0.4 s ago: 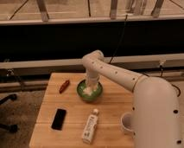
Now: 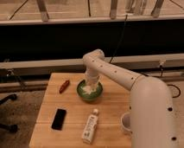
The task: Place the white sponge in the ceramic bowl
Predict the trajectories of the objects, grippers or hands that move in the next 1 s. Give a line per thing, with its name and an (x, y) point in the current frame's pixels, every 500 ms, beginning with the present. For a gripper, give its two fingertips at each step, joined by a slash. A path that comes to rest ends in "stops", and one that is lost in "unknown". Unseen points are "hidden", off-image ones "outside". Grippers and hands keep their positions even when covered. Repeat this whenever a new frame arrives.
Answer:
robot's right gripper: (97, 91)/(83, 83) (97, 89)/(83, 80) (98, 86)/(84, 78)

